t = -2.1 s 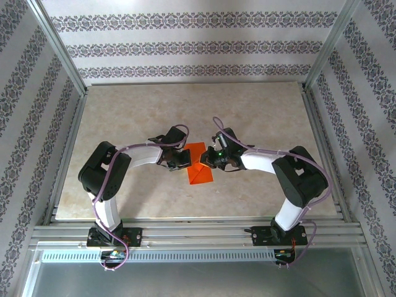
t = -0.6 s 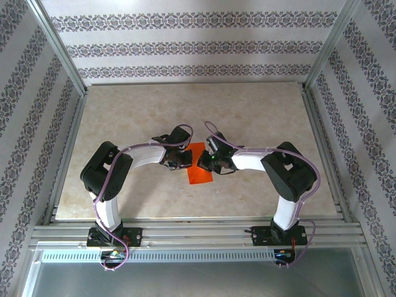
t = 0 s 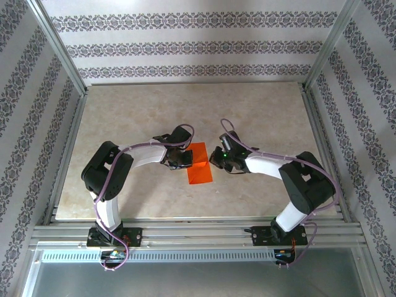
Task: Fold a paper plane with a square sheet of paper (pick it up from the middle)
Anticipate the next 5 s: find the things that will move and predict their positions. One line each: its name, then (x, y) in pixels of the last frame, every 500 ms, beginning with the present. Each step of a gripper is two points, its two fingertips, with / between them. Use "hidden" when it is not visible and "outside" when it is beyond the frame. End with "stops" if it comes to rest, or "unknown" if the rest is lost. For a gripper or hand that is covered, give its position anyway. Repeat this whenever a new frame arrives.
robot's left gripper: (188, 166)/(188, 166) (188, 166)/(188, 166) (188, 166)/(188, 166) (188, 166)/(189, 166) (186, 165)/(188, 165) (193, 173)/(193, 173) (195, 175)/(195, 175) (189, 183)/(189, 183) (186, 179)/(187, 179) (192, 178)/(192, 178) (182, 187)/(182, 187)
robot's right gripper: (211, 161)/(211, 161) (202, 162)/(202, 162) (209, 158)/(210, 158) (200, 165)/(200, 165) stops

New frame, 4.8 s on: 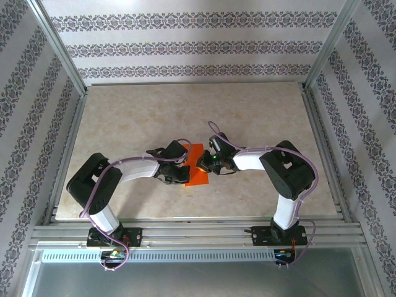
robot's left gripper: (187, 182)/(187, 182) (188, 178)/(188, 178) (188, 181)/(188, 181) (188, 180)/(189, 180) (187, 165)/(190, 164) (190, 165)/(192, 164) (188, 166)/(188, 165) stops
robot's right gripper: (198, 167)/(198, 167) (198, 167)/(198, 167) (198, 166)/(198, 166) (216, 155)/(216, 155) (211, 159)/(216, 163) (205, 165)/(211, 170) (203, 164)/(209, 169) (200, 163)/(204, 167) (200, 164)/(204, 167) (199, 162)/(201, 164) (199, 163)/(199, 163)

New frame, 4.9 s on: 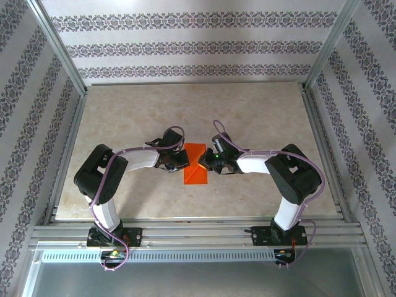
orange folded paper: (196, 164) (197, 148) (195, 135) (195, 134) (196, 134) (187, 140) (166, 141) (185, 157) (185, 157) (185, 158) (192, 164)
robot's left gripper: (186, 166)/(187, 165) (171, 151)/(181, 142) (187, 146)/(191, 135) (191, 140)/(192, 135) (191, 140)/(192, 138) (184, 145)/(185, 144) (165, 143)/(167, 143) (185, 158)/(190, 160) (172, 150)/(186, 146) (144, 160)/(161, 149) (147, 160)/(163, 149)
robot's right gripper: (199, 163)/(199, 163) (201, 145)/(201, 145) (202, 130)/(202, 130) (202, 131)/(202, 131) (202, 133)/(202, 134) (220, 131)/(224, 138) (236, 135)/(249, 144) (244, 140)/(257, 150) (221, 153)/(231, 158) (181, 163)/(187, 164) (190, 173)/(196, 172)

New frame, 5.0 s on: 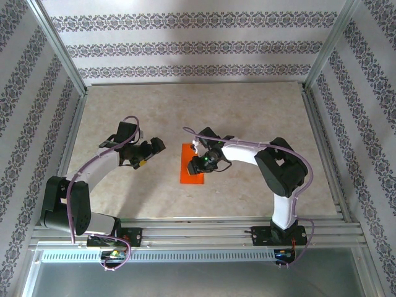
robot's left gripper: (147, 160)/(163, 149) (156, 167)/(171, 156) (174, 174)/(185, 166) (180, 175)/(187, 169) (182, 175)/(188, 170) (186, 173)/(191, 170) (186, 172)/(188, 171) (186, 169)/(186, 169) (186, 169)/(186, 169) (186, 169)/(186, 169) (183, 170)/(186, 167)
robot's right gripper: (190, 173)/(196, 173) (194, 162)/(202, 162) (197, 165)/(204, 168) (199, 167)/(205, 170) (199, 166)/(205, 170) (198, 166)/(204, 170) (198, 166)/(204, 169) (194, 167)/(204, 161) (188, 183)/(197, 172) (189, 178)/(194, 172) (189, 177)/(191, 175)

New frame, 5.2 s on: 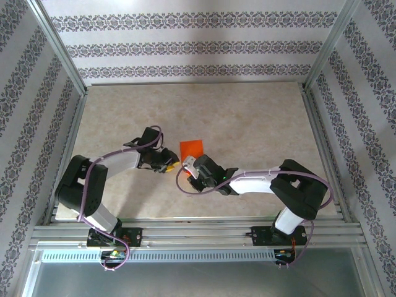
robot's left gripper: (174, 167)/(178, 163) (184, 153)/(188, 151) (189, 156)/(190, 155) stops
robot's right gripper: (190, 177)/(191, 176) (187, 178)/(188, 177) (187, 178)/(188, 177) (191, 174)/(193, 173) (196, 173)/(198, 172) (198, 172)/(200, 172) (198, 171)/(200, 170) stops

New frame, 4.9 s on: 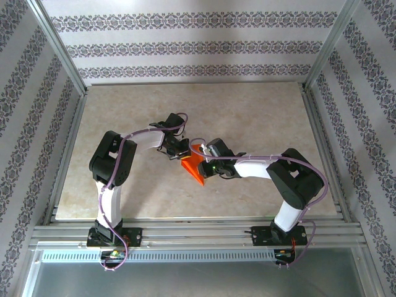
robot's left gripper: (188, 157)/(189, 157) (188, 157)/(189, 157) (189, 157)/(190, 157) (189, 157)/(190, 157) (188, 155)/(191, 154) (190, 162)/(191, 161) (193, 169)/(194, 168) (192, 170)/(193, 169) (192, 170)/(193, 170) (192, 170)/(193, 169) (192, 167)/(193, 166)

